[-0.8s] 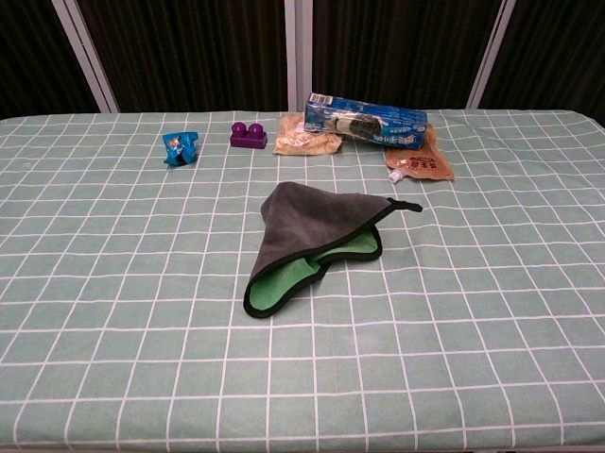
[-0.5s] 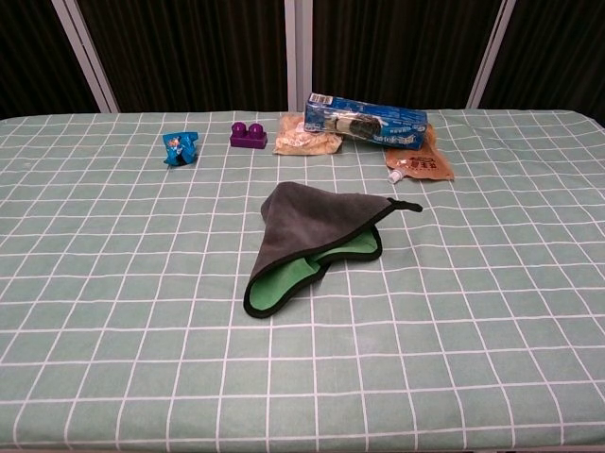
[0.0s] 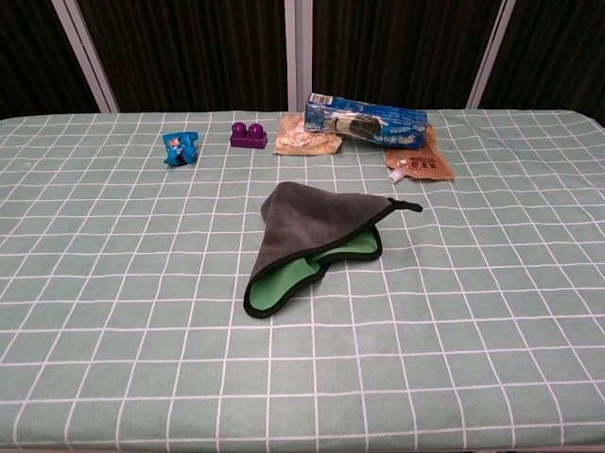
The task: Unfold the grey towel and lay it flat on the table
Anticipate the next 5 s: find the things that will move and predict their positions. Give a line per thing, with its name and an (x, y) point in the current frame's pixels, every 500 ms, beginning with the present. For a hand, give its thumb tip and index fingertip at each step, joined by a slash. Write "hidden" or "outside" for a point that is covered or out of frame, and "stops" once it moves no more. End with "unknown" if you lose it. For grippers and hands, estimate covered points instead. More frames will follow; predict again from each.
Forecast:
grey and green towel: (316, 236) (316, 236) (316, 236) (311, 237) (308, 237) (308, 236) (306, 231) (305, 208) (290, 190) (277, 181) (271, 173)
left robot hand: outside outside outside outside outside outside outside (69, 179)/(80, 111) (166, 185)/(182, 128) (210, 170)/(209, 144) (231, 199)/(216, 170)
right robot hand: outside (516, 217)/(494, 169) (431, 225)/(404, 180) (375, 214)/(362, 193) (357, 205)/(354, 201) (354, 194)/(352, 191) (327, 160)/(325, 156) (286, 103)/(283, 96) (250, 75)/(251, 67) (242, 59)/(244, 52) (240, 46)/(244, 39)

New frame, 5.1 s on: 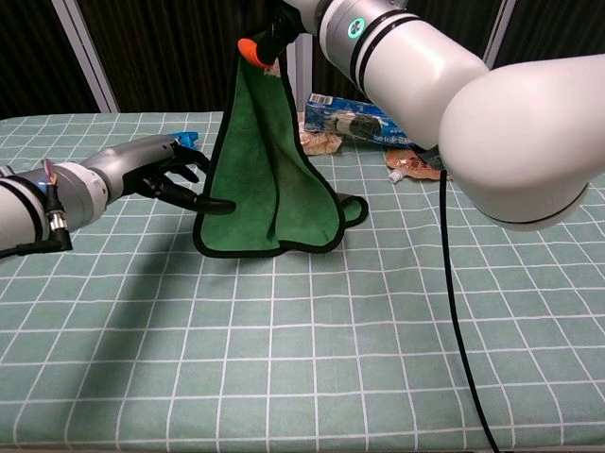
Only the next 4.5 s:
grey and green towel: (270, 172) (271, 176) (275, 177) (251, 149) (241, 105) (247, 125) (252, 179) (257, 228) (264, 276) (267, 294)
left robot hand: (234, 207)/(216, 176) (229, 235)/(216, 198) (210, 218)/(199, 210) (154, 133)/(146, 121) (131, 54)/(124, 40) (136, 83)/(126, 69) (137, 170)/(124, 156) (137, 237)/(130, 216) (143, 278)/(166, 215) (103, 237)/(131, 155)
right robot hand: (239, 43)/(244, 36) (251, 59)/(253, 49) (269, 56)/(276, 43) (316, 45)/(317, 38) (333, 14)/(334, 11) (352, 54)/(354, 49) (367, 130)/(368, 124) (376, 190)/(377, 184) (381, 243)/(372, 193) (441, 234)/(422, 165)

